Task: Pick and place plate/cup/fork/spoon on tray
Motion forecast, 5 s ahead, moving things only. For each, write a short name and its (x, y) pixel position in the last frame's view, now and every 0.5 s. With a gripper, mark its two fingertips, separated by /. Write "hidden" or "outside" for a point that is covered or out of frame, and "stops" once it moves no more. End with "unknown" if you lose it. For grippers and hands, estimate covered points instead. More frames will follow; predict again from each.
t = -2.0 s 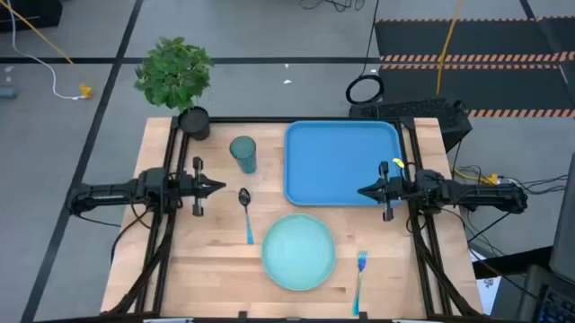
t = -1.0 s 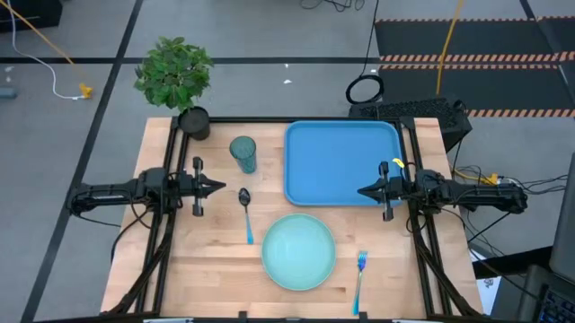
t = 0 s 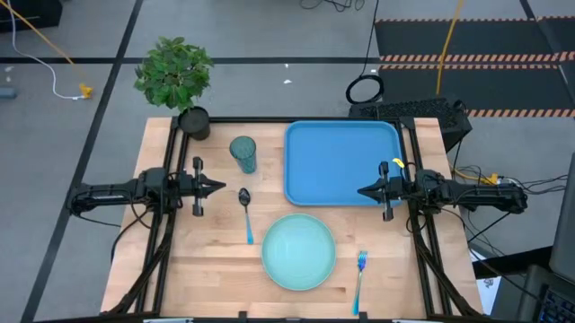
translucent teal cup: (243, 154) (243, 154) (243, 154) (243, 154) (243, 154) (243, 154) (243, 154) (243, 154) (243, 154) (255, 154) (275, 154)
robot's left gripper: (226, 186)/(226, 186) (226, 186)/(226, 186) (226, 186)/(226, 186) (226, 185)/(226, 185) (225, 184)/(225, 184) (219, 173)/(219, 174) (239, 163)/(240, 169) (247, 152)/(248, 164) (241, 152)/(241, 160) (243, 158)/(243, 161) (264, 164)/(264, 165)
robot's right gripper: (358, 193)/(358, 193) (359, 189)/(359, 189) (379, 172)/(379, 172) (383, 152)/(383, 152) (352, 152)/(352, 152) (336, 172)/(336, 172) (331, 185)/(331, 185) (332, 186)/(332, 186) (332, 192)/(332, 192) (332, 192)/(332, 192) (325, 184)/(325, 184)

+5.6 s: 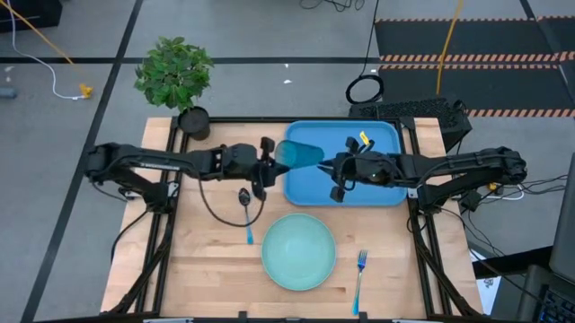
translucent teal cup: (298, 154) (317, 136) (323, 135) (321, 134) (320, 137) (319, 142) (319, 145) (321, 146) (331, 146) (350, 140) (370, 130)
robot's left gripper: (289, 168)/(289, 168) (311, 150)/(311, 151) (315, 147)/(315, 147) (315, 146)/(314, 147) (314, 150)/(313, 150) (313, 154)/(313, 154) (316, 160)/(316, 161) (318, 161)/(317, 161) (323, 151)/(320, 159) (287, 131)/(287, 143) (265, 124)/(268, 135)
robot's right gripper: (319, 165)/(320, 162) (323, 142)/(327, 135) (326, 156)/(328, 148) (320, 158)/(319, 151) (323, 154)/(322, 148) (328, 156)/(326, 151) (331, 159)/(329, 156) (331, 158)/(331, 158) (338, 157)/(338, 157) (349, 151)/(349, 151) (365, 138)/(365, 138)

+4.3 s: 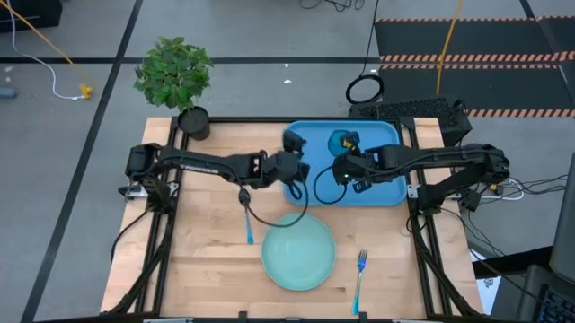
translucent teal cup: (341, 146) (365, 131) (379, 128) (389, 124) stops
robot's left gripper: (306, 141)/(303, 152) (268, 124)/(270, 135) (268, 129)/(271, 139) (271, 137)/(273, 147) (272, 138)/(275, 149) (274, 138)/(276, 148) (273, 138)/(275, 148) (274, 139)/(276, 150) (279, 152)/(279, 163) (275, 227)/(270, 237) (268, 271)/(261, 279)
robot's right gripper: (344, 155)/(344, 155) (360, 141)/(360, 141) (373, 132)/(373, 132) (385, 127)/(385, 127) (383, 126)/(383, 126) (380, 125)/(380, 125) (381, 124)/(382, 123) (382, 119)/(386, 115) (368, 123)/(374, 115) (346, 181)/(346, 170) (335, 205)/(334, 194)

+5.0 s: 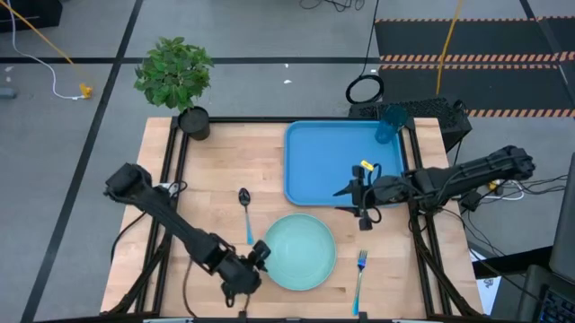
mint green plate: (298, 251) (301, 256) (303, 260) (323, 213) (343, 166) (349, 156) (351, 161) (354, 158) stops
robot's left gripper: (268, 271)/(261, 279) (273, 272)/(268, 275) (269, 278)/(269, 278) (291, 227)/(291, 227) (319, 184)/(319, 184) (324, 180)/(324, 180) (325, 183)/(325, 183) (330, 181)/(329, 181) (333, 178)/(332, 180) (337, 174)/(334, 179) (325, 157)/(324, 163)
robot's right gripper: (335, 205)/(334, 194) (335, 206)/(334, 195) (337, 203)/(336, 192) (355, 178)/(358, 167) (365, 158)/(370, 147) stops

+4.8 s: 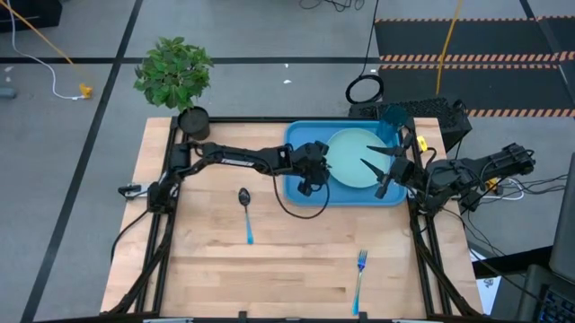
shiny blue fork: (359, 283) (359, 283) (359, 283) (359, 283) (359, 283) (359, 283) (359, 283) (361, 278) (366, 263) (368, 256) (368, 256)
robot's left gripper: (330, 166)/(327, 173) (318, 152)/(317, 156) (316, 181)/(316, 181) (288, 202)/(288, 202) (277, 219)/(277, 219) (273, 237)/(273, 238) stops
robot's right gripper: (364, 158)/(369, 147) (359, 161)/(364, 151) (349, 184)/(352, 173) (340, 220)/(343, 212) (341, 255)/(344, 249) (342, 279)/(346, 273) (355, 273)/(363, 269) (353, 261)/(361, 257) (343, 247)/(350, 243) (347, 253)/(353, 246) (358, 250)/(361, 245)

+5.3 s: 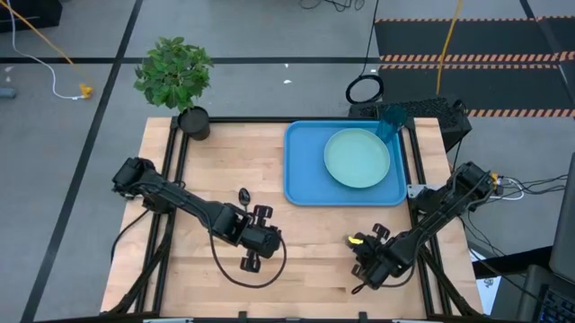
shiny blue fork: (368, 256) (367, 255) (358, 235) (329, 214) (316, 176) (313, 160) (315, 160) (318, 161) stops
robot's left gripper: (271, 241)/(271, 242) (271, 241)/(271, 242) (275, 230)/(275, 232) (275, 202)/(275, 203) (269, 186)/(269, 187) (269, 177)/(269, 178) stops
robot's right gripper: (356, 252)/(358, 246) (358, 246)/(358, 246) (346, 229)/(346, 229) (325, 201)/(325, 201) (309, 164)/(309, 164) (310, 150)/(310, 150) (312, 150)/(312, 150) (316, 153)/(316, 153) stops

